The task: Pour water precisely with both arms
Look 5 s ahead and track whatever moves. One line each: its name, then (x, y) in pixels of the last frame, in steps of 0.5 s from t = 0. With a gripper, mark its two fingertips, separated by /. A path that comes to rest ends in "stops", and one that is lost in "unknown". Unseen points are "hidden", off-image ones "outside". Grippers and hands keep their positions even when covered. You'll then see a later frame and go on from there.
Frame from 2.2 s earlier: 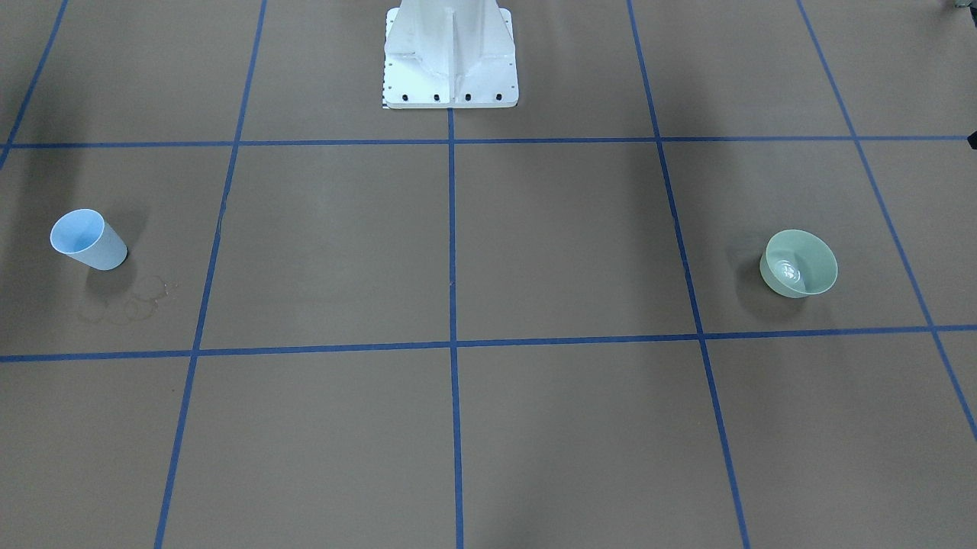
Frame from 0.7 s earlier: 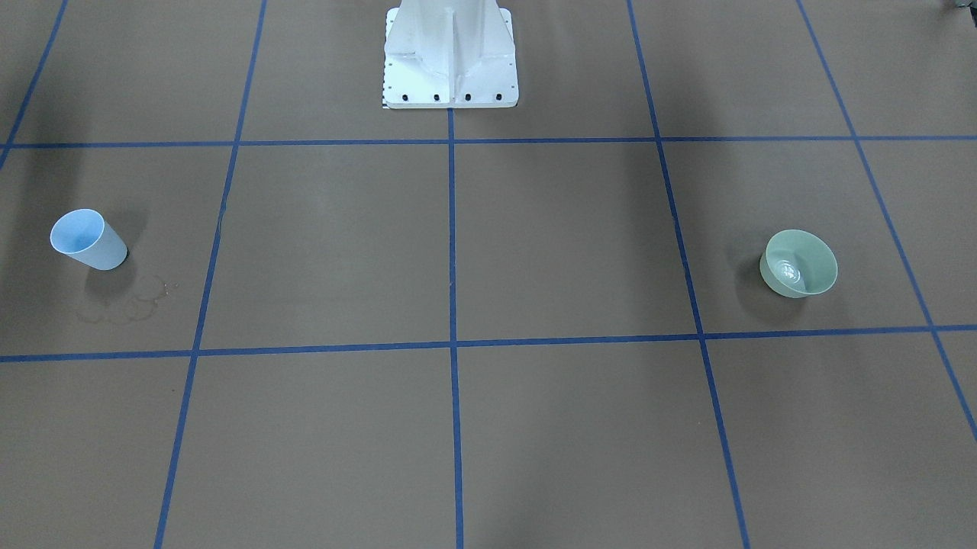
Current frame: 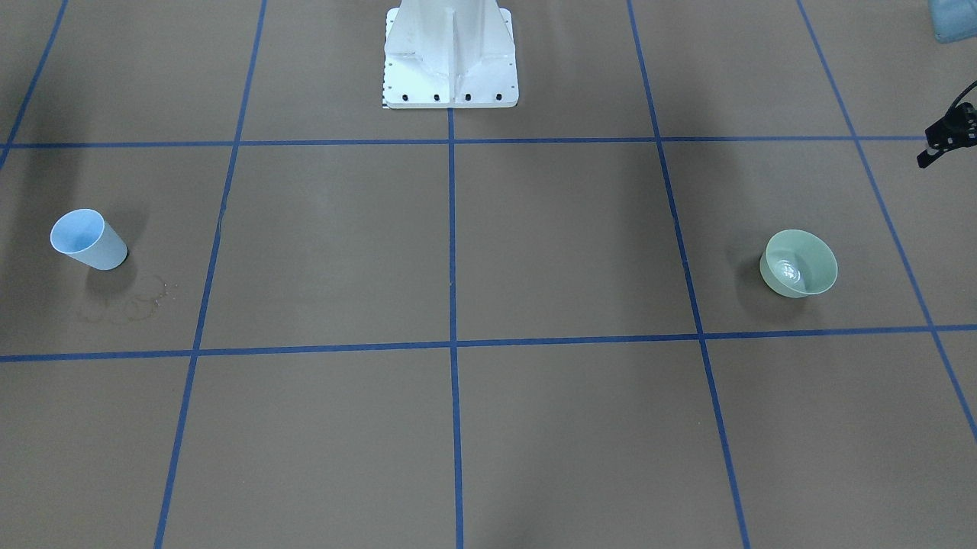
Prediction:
pale green bowl: (798, 264) (798, 264) (798, 264) (797, 265) (795, 267) (787, 268) (681, 260) (584, 259) (498, 265) (454, 271) (452, 275)
robot's left gripper: outside/(921, 164) (916, 224)/(863, 212) (879, 255)/(830, 244) (859, 267)/(814, 257) (849, 273)/(813, 265) (818, 272)/(817, 272) (740, 269)/(739, 269) (578, 242)/(577, 242) (502, 246)/(501, 247) (485, 261)/(484, 262) (486, 263)/(483, 263)

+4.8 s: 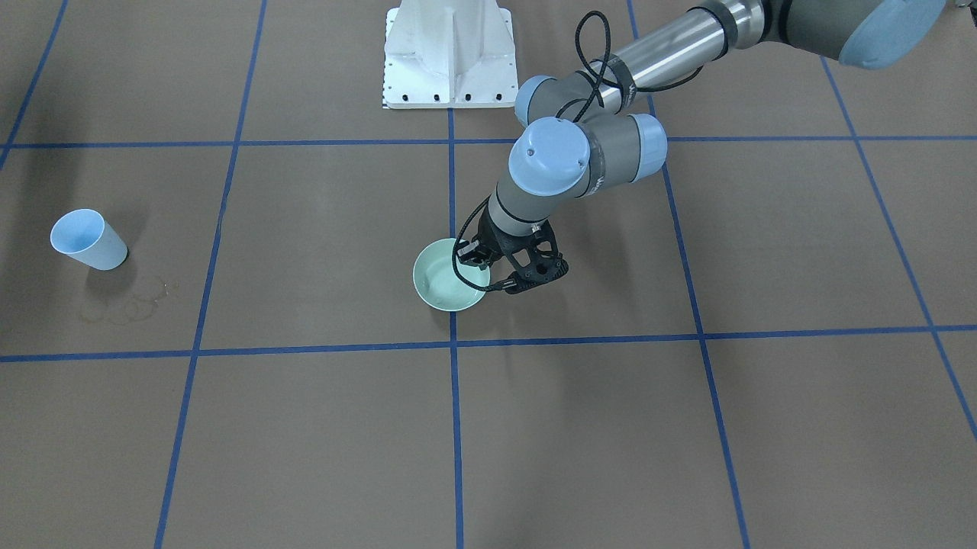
robot's left gripper: (485, 262)/(483, 263) (489, 262)/(481, 264) (494, 240)/(454, 251) (545, 189)/(497, 196) (561, 187)/(515, 194) (572, 191)/(527, 200) (583, 190)/(539, 199) stops
robot's right gripper: outside outside outside outside (54, 179)/outside (79, 186)/(22, 216) (81, 197)/(25, 226) (93, 198)/(41, 227) (93, 199)/(41, 229) (94, 200)/(42, 231) (100, 202)/(49, 232)

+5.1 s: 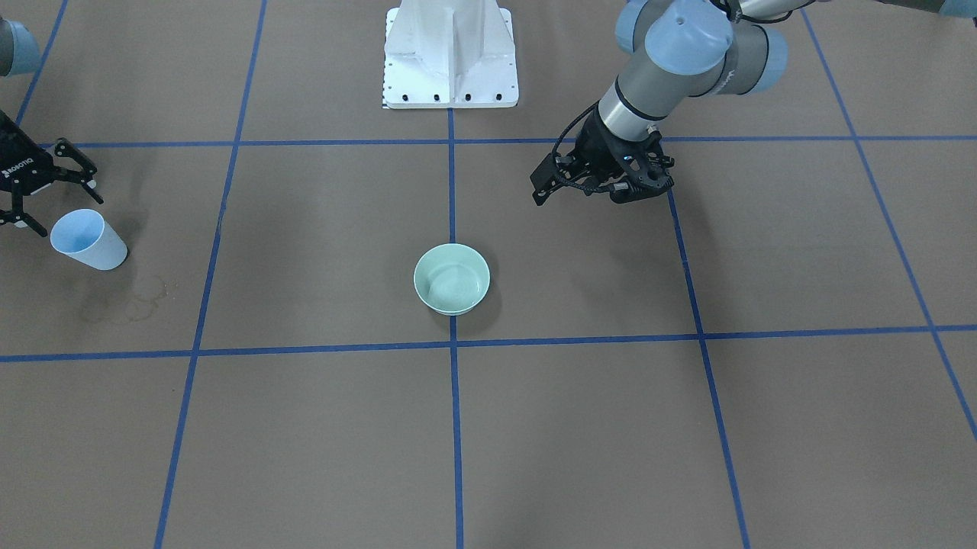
light blue cup: (89, 239) (89, 239) (89, 239) (89, 239) (89, 239) (89, 239) (89, 239) (90, 240) (99, 243) (137, 245) (201, 248)
robot's right gripper: (100, 203)/(49, 233) (104, 208)/(52, 237) (108, 212)/(55, 240) (112, 217)/(61, 246) (112, 221)/(60, 250) (116, 223)/(65, 251) (113, 227)/(61, 254) (117, 228)/(67, 256) (119, 233)/(78, 256) (136, 236)/(99, 260) (197, 241)/(156, 263)

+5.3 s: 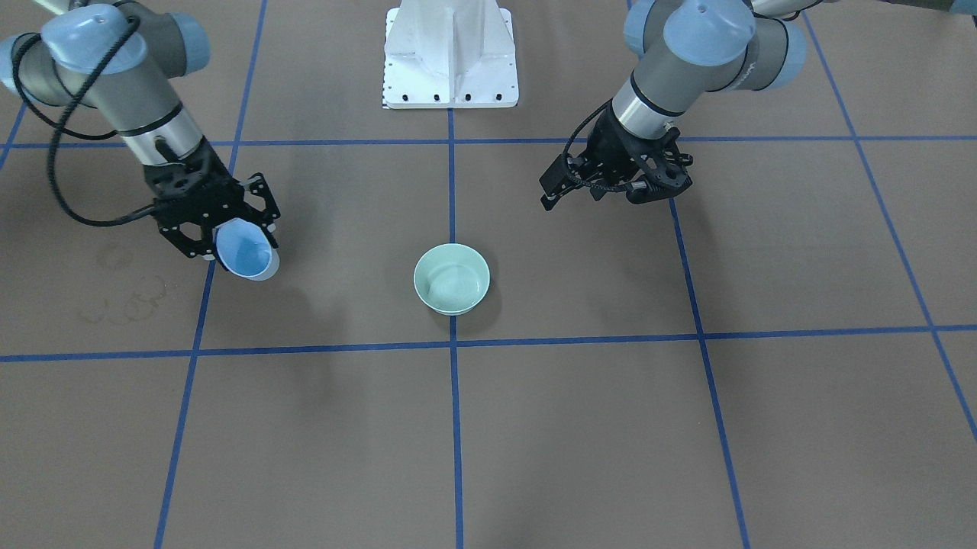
light blue cup: (246, 250) (331, 243) (409, 237) (413, 245) (416, 253) (419, 259) (421, 262) (422, 264) (419, 265) (417, 265) (389, 263)
robot's left gripper: (592, 197)/(547, 205) (601, 203)/(556, 212) (614, 207)/(569, 216) (662, 207)/(616, 212) (685, 205)/(639, 209) (689, 205)/(642, 209) stops
robot's right gripper: (272, 245)/(230, 265) (374, 222)/(336, 240) (427, 225)/(393, 243) (443, 238)/(414, 258) (435, 240)/(408, 263) (436, 248)/(414, 272) (432, 248)/(424, 276) (429, 253)/(431, 279) (422, 253)/(431, 281) (415, 253)/(429, 282) (414, 251)/(428, 279)

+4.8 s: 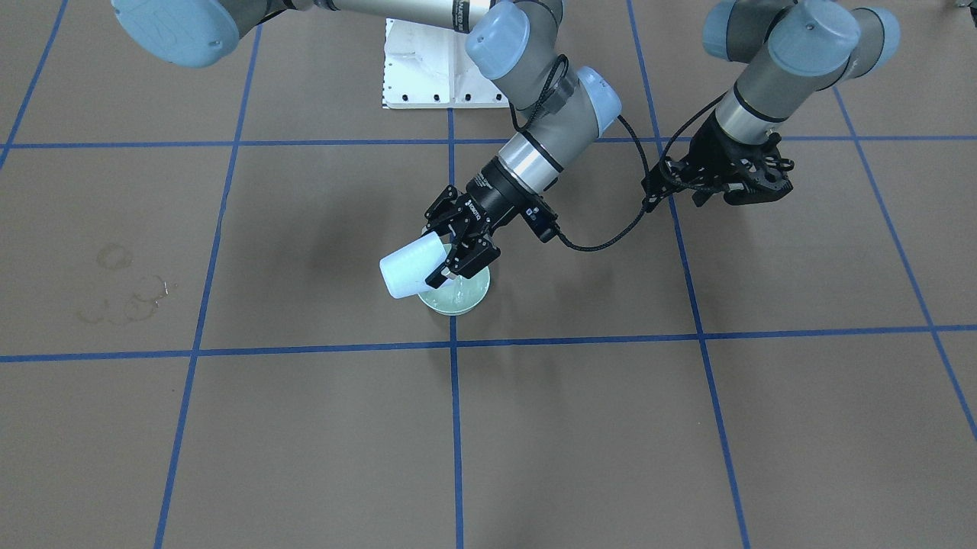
light blue cup: (415, 265) (351, 260) (286, 254) (211, 250) (126, 247) (40, 245) (37, 241) (55, 237) (71, 237) (81, 244) (92, 251)
robot's right gripper: (414, 253)/(428, 282) (400, 249)/(404, 276) (336, 245)/(311, 266) (205, 230)/(155, 250) (125, 229)/(71, 244) (58, 242)/(9, 259) (36, 239)/outside (78, 230)/(36, 251) (99, 231)/(59, 253) (113, 241)/(74, 263) (117, 245)/(78, 267)

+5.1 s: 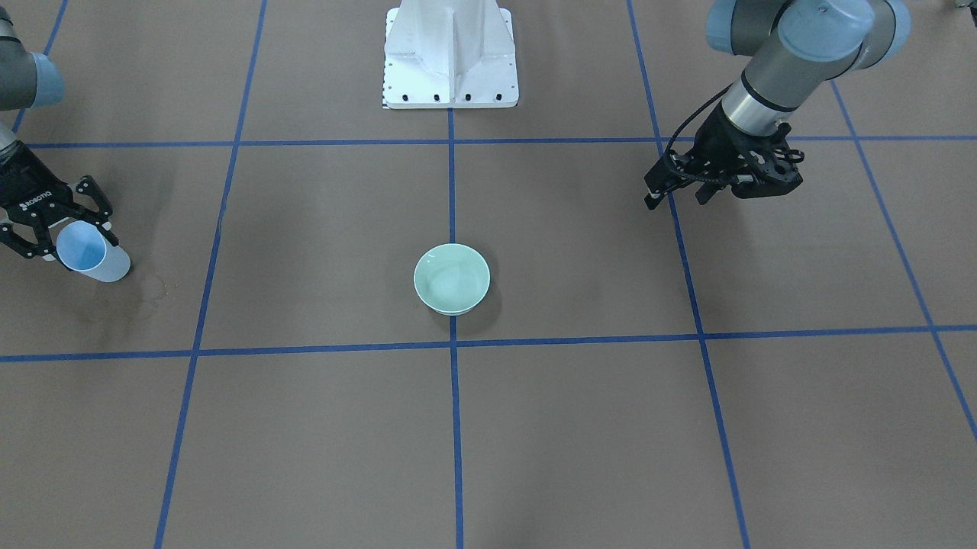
robot's left gripper: (696, 201)/(649, 205) (696, 201)/(649, 205) (696, 201)/(650, 205) (697, 201)/(650, 205) (698, 200)/(651, 204) (698, 199)/(651, 203) (674, 210)/(626, 215) (575, 234)/(525, 241) (524, 253)/(475, 259) (505, 270)/(474, 273) (488, 270)/(487, 270)
robot's right gripper: (117, 245)/(78, 267) (114, 246)/(74, 267) (112, 246)/(72, 267) (113, 235)/(58, 264) (94, 213)/(39, 242) (57, 191)/(0, 219) outside outside outside stops

